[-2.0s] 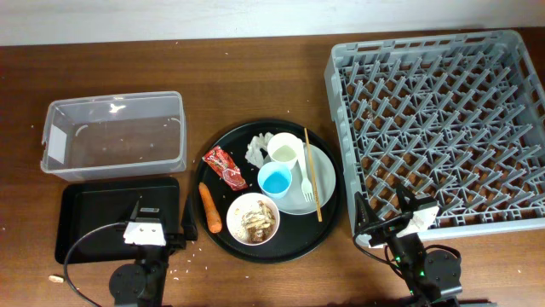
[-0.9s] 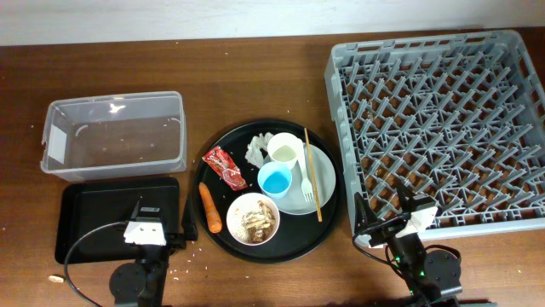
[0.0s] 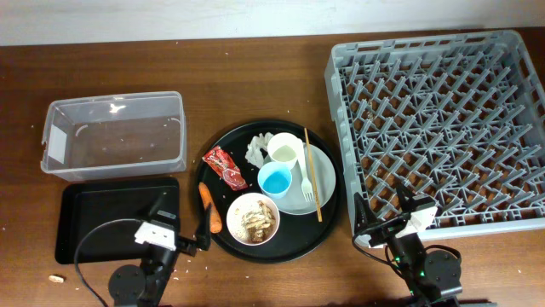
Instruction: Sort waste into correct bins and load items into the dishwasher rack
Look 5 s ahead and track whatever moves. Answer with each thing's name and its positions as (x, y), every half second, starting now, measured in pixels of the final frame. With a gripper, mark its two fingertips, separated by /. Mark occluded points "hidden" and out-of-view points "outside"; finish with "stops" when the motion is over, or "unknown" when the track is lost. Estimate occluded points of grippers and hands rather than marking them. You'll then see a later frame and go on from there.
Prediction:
blue cup: (275, 180) (275, 180) (275, 180) (275, 177) (275, 172) (308, 173) (461, 177) (458, 183) (456, 189) hidden (455, 192)
white cup: (284, 150) (284, 150) (284, 150) (284, 150) (284, 150) (284, 150) (284, 150) (283, 145) (282, 140) (281, 146) (394, 147)
robot's left gripper: (164, 189)/(208, 202) (180, 187)/(222, 211) (180, 169)/(220, 177) (261, 172)/(268, 173) (263, 154)/(263, 154) (265, 157)/(265, 157) (259, 131)/(267, 165) (243, 140)/(279, 158) (272, 147)/(272, 147) (280, 138)/(280, 138) (282, 116)/(279, 143)
robot's right gripper: (358, 194)/(396, 184) (357, 198)/(396, 177) (337, 168)/(375, 167) (348, 176)/(389, 177) (328, 171)/(360, 161) (282, 193)/(283, 171) (455, 181)/(474, 196) (439, 151)/(470, 171) (391, 162)/(425, 168) (285, 174)/(295, 144) (477, 153)/(502, 168)

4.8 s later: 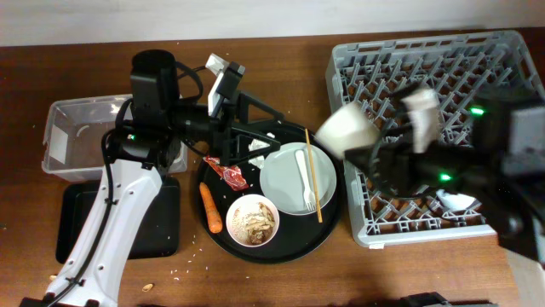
white cup: (347, 130) (464, 173) (503, 187) (503, 187) (503, 187) (503, 187) (503, 187) (503, 187) (503, 187) hidden hidden
wooden chopstick: (313, 175) (313, 175) (313, 175) (313, 175) (342, 149) (361, 156) (363, 160) stops
white plastic fork: (306, 180) (306, 180) (306, 180) (304, 180) (301, 180) (301, 180) hidden hidden (359, 146) stops
grey plate: (298, 178) (298, 178) (298, 178) (298, 178) (298, 178) (298, 178) (298, 178) (298, 178) (298, 178) (368, 141) (456, 96)
pale pink bowl: (253, 219) (253, 219) (253, 219) (253, 219) (253, 219) (253, 219) (253, 219) (253, 219) (253, 219) (251, 224) (250, 231)
rice and food scraps: (254, 221) (254, 221) (254, 221) (254, 221) (254, 221) (254, 221) (254, 221) (254, 221) (254, 221) (253, 227) (251, 235)
robot's left gripper: (282, 119)/(277, 146) (282, 116)/(279, 142) (189, 141)/(233, 144) (143, 159)/(196, 158) stops
robot's right gripper: (338, 158)/(355, 143) (495, 171)/(520, 195) (436, 131)/(479, 136) (305, 163)/(323, 162) (324, 139)/(325, 139) (298, 148)/(315, 144) (300, 183)/(303, 183) (357, 131)/(372, 131) (318, 194)/(335, 197) (331, 167)/(331, 167) (505, 94)/(505, 94)

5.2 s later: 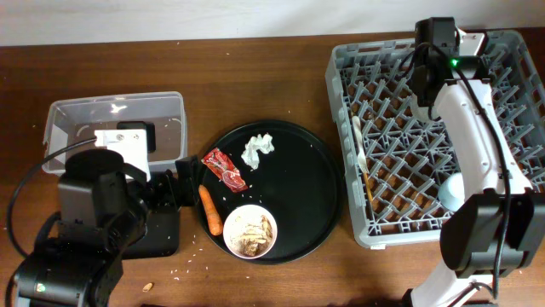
grey plate: (431, 90) (458, 100) (455, 92) (424, 75) (407, 98) (408, 93) stops
crumpled white napkin: (257, 150) (257, 150) (257, 150) (257, 150) (257, 150) (257, 150) hidden hidden (161, 148) (161, 148) hidden
red wrapper: (224, 170) (224, 170) (224, 170) (224, 170) (224, 170) (224, 170) (224, 170) (225, 171) (227, 172) (247, 179) (237, 136)
robot's left gripper: (143, 160)/(196, 158) (143, 160)/(196, 158) (143, 160)/(196, 158) (143, 160)/(196, 158) (143, 160)/(196, 158) (225, 141)/(259, 147) (248, 116)/(248, 116) (129, 137)/(158, 133) (219, 183)/(241, 184) (220, 166)/(239, 172) (224, 152)/(224, 152)
robot's right gripper: (477, 87)/(478, 87) (506, 104)/(520, 118) (496, 125)/(496, 126) (471, 60)/(472, 59) (422, 71)/(464, 74) (448, 125)/(503, 138) (401, 111)/(440, 127) (476, 191)/outside stops

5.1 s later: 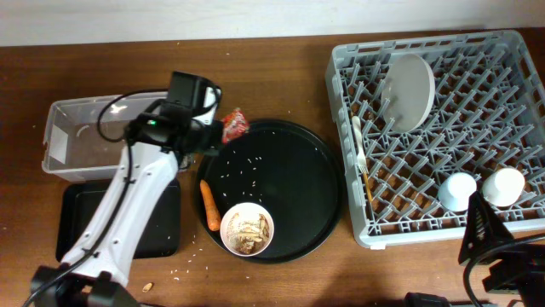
red wrapper: (232, 125) (146, 124) (145, 138) stops
carrot: (209, 206) (209, 206) (209, 206) (127, 225) (132, 232) stops
pale pink bowl: (247, 229) (248, 230) (249, 231) (249, 231) (249, 231) (244, 229) (239, 227) (223, 225) (133, 210) (131, 209) (139, 208)
rice and food scraps: (248, 233) (248, 234) (249, 235) (250, 235) (250, 235) hidden hidden (223, 229) (131, 222) (143, 230) (142, 230)
robot's left gripper: (208, 134)/(208, 134) (163, 161)/(191, 157) (210, 212)/(221, 210) (117, 228)/(131, 214) (234, 213)/(249, 218) (273, 250)/(278, 255) (262, 245)/(262, 245) (264, 223)/(264, 223) (151, 195)/(151, 195) (132, 203)/(132, 203) (139, 204)/(139, 204)

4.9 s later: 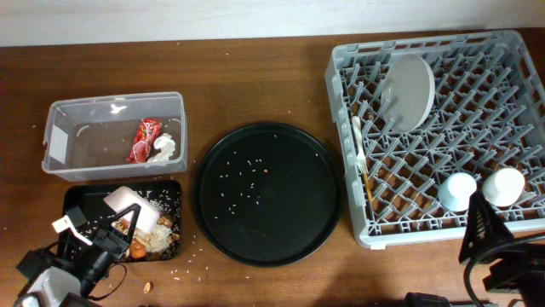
pale pink bowl: (132, 209) (198, 185) (306, 111) (386, 112) (385, 114) (389, 120) (393, 127) (398, 134) (385, 129) (398, 117) (389, 129)
robot's left gripper: (138, 205)/(138, 205) (193, 199)/(193, 199) (326, 106)/(326, 106) (399, 112)/(399, 112) (396, 113)/(396, 113) (356, 98)/(358, 101) (275, 112)/(317, 122) (70, 172)/(124, 150) stops
robot's right gripper: (474, 192)/outside (474, 192)/outside (474, 191)/outside (474, 191)/outside (474, 191)/outside (473, 191)/outside (474, 191)/outside (408, 127)/(432, 135) (397, 141)/(416, 145) (435, 119)/(435, 119) (384, 120)/(385, 119)

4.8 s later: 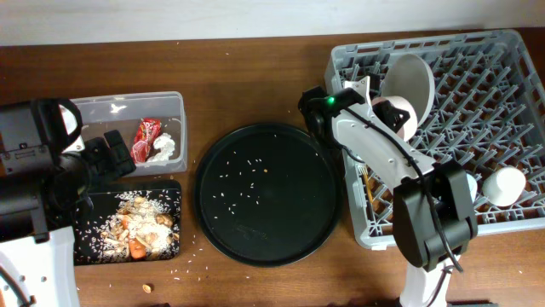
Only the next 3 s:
pale pink bowl: (394, 119) (380, 143) (371, 157) stops
robot's left gripper: (70, 172)/(124, 149) (70, 172)/(124, 149) (70, 172)/(124, 150) (70, 172)/(124, 150) (85, 177)/(145, 162) (142, 195)/(188, 193) (141, 195)/(187, 193)
robot's right gripper: (407, 115)/(407, 115) (343, 146)/(369, 131) (453, 201)/(515, 196) (364, 195)/(405, 183) stops

